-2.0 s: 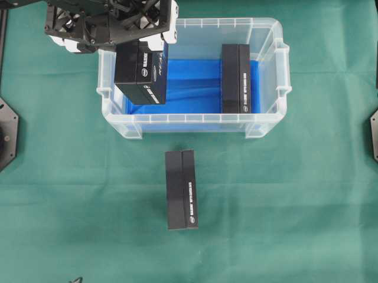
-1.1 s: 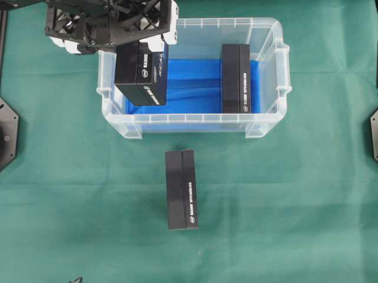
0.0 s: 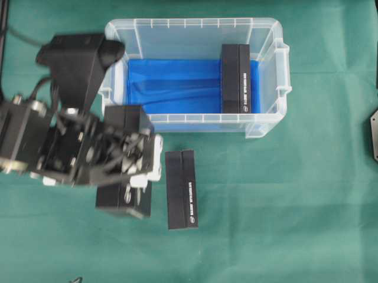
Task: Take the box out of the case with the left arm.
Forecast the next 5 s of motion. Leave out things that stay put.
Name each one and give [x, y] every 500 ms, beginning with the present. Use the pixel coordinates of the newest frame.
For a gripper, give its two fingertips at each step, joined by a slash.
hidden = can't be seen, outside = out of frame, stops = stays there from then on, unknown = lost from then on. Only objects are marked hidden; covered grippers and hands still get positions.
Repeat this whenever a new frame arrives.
black RealSense camera box: [125, 161] [119, 167] [122, 172] [132, 176] [135, 179] stops
robot's left gripper: [101, 159]/[142, 159] [94, 176]/[135, 177] [102, 176]/[138, 178] [113, 181]/[145, 183] [119, 185]/[150, 187] [119, 186]/[149, 188] [112, 189]/[153, 192] [101, 185]/[147, 187] [77, 173]/[126, 175] [37, 167]/[85, 171] [18, 153]/[65, 155]

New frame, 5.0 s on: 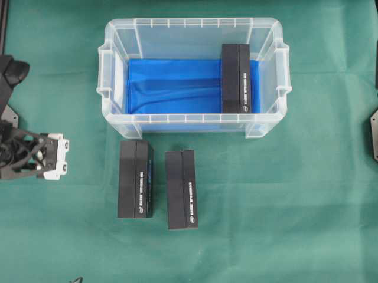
robot's left gripper: [18, 154]/[65, 156] [19, 100]/[67, 104] [16, 70]/[64, 74] [17, 73]/[64, 76] [47, 71]/[94, 73] [123, 58]/[171, 59] [192, 63]/[240, 68] [227, 75]/[274, 80] [223, 73]/[270, 78] [222, 69]/[269, 74] [221, 70]/[268, 75]

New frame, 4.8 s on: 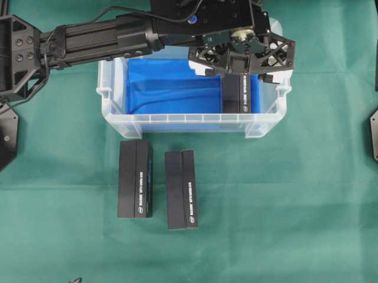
black RealSense camera box: [236, 81] [236, 81] [236, 81] [236, 81] [236, 81] [236, 81] [237, 81] [237, 81] [233, 81] [238, 75] [236, 66]
robot's left gripper: [221, 70]/[268, 75] [220, 71]/[267, 76] [215, 74]/[259, 79] [218, 73]/[261, 76] [218, 75]/[261, 77] [218, 79]/[258, 81] [228, 79]/[258, 81] [228, 82]/[258, 83] [222, 79]/[253, 80] [226, 65]/[261, 64] [221, 52]/[261, 51]

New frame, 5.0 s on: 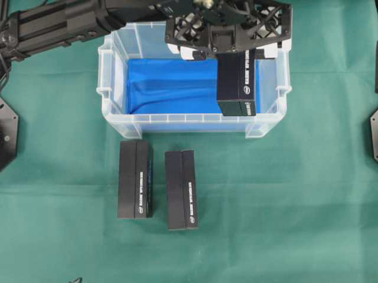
black RealSense camera box: [236, 66] [236, 64] [236, 64] [236, 64] [236, 84] [238, 135] [236, 160] [231, 168] [231, 176] [224, 185] [223, 186]
robot's left gripper: [221, 52]/[261, 51] [220, 50]/[260, 49] [220, 50]/[260, 49] [220, 50]/[260, 49] [221, 61]/[262, 60] [223, 126]/[265, 126] [219, 164]/[261, 165] [214, 164]/[254, 166] [215, 174]/[249, 175] [212, 184]/[244, 185] [211, 183]/[242, 184]

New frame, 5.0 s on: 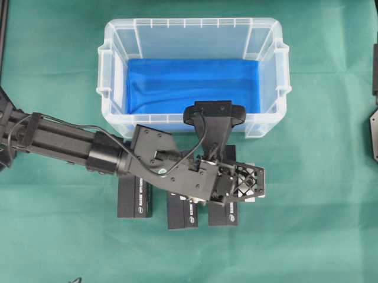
black RealSense camera box: [223, 186] [226, 188] [234, 191] [228, 192] stops
robot's left gripper: [210, 183]/[242, 184] [214, 186]/[246, 187] [209, 186]/[251, 188] [210, 186]/[252, 188] [214, 177]/[259, 177] [221, 173]/[270, 174] [213, 173]/[261, 175] [156, 174]/[204, 175] [69, 174]/[117, 174] [25, 169]/[71, 170] [17, 162]/[63, 163]

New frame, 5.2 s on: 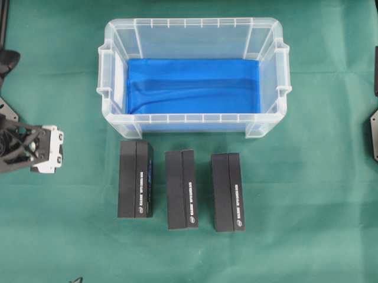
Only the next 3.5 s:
robot's left gripper: [17, 153]/[62, 153] [10, 106]/[55, 104] [7, 80]/[51, 79] [5, 72]/[50, 72] [5, 73]/[50, 72] [1, 74]/[46, 74] stops

